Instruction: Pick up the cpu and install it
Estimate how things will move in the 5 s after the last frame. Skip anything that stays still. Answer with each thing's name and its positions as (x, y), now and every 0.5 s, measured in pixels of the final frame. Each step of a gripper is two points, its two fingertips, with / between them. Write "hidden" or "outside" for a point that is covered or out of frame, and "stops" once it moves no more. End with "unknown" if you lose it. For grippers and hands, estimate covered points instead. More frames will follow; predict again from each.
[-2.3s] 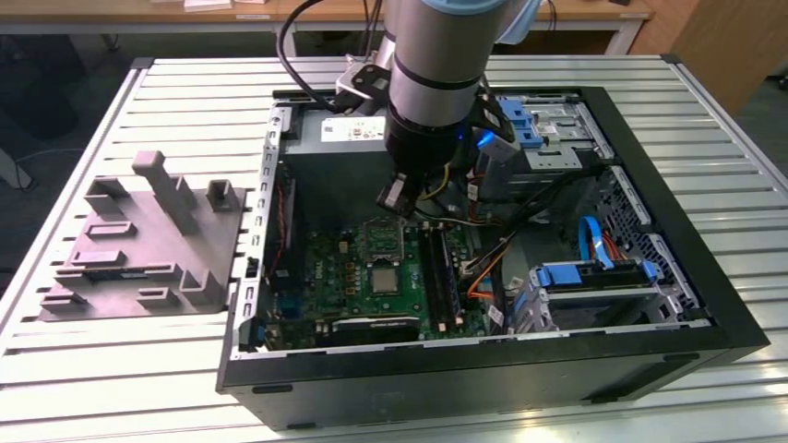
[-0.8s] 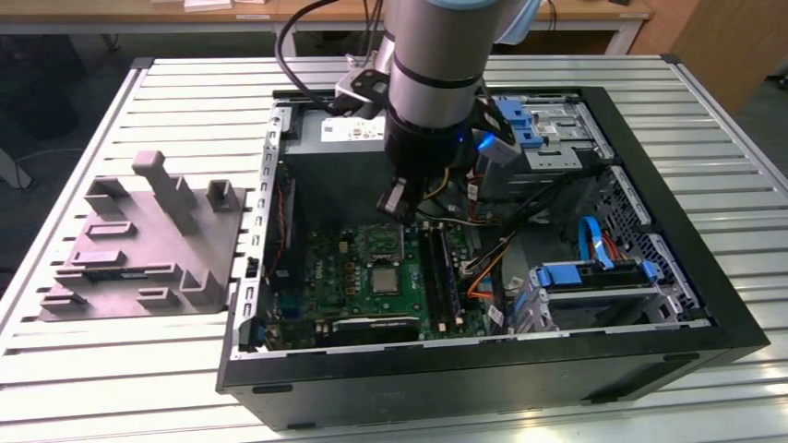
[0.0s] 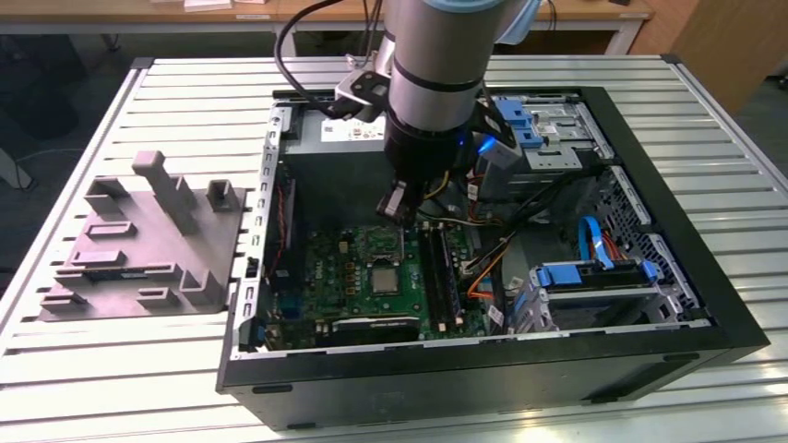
metal CPU socket load plate: (382, 241) (382, 242) (382, 242) (382, 243) (382, 245) (382, 249) (382, 253) (383, 258) (384, 282) stops
gripper: (407, 227)/(407, 227) (408, 228)/(407, 228) (408, 230)/(408, 230) (408, 231)/(408, 231) (408, 232)/(408, 233) (408, 234)/(408, 235) (408, 236)/(408, 237) (409, 238)/(408, 238) (409, 239)/(408, 240) (409, 242)/(408, 243) (402, 244)/(402, 245)

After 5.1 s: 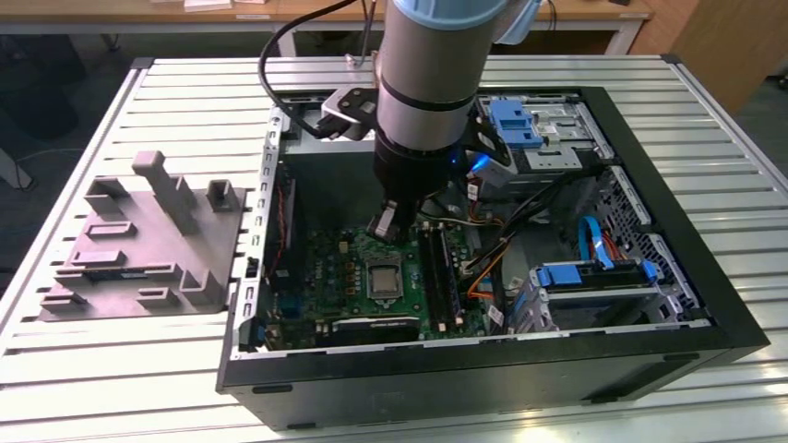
gripper: (401, 244)/(401, 245) (400, 245)/(400, 245) (400, 245)/(400, 245) (400, 245)/(400, 245) (406, 244)/(406, 244) (411, 239)/(411, 240) (415, 234)/(415, 235) (419, 229)/(419, 230) (420, 224)/(419, 225) stops

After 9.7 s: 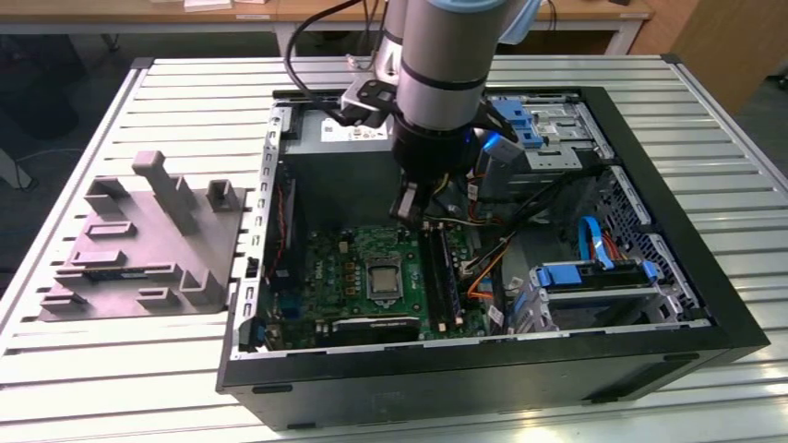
gripper: (414, 230)/(414, 230) (414, 231)/(414, 231) (414, 231)/(414, 231) (414, 231)/(414, 231) (413, 232)/(413, 232) (413, 235)/(413, 235) (413, 239)/(413, 240) (413, 241)/(413, 242) (414, 246)/(414, 246) stops

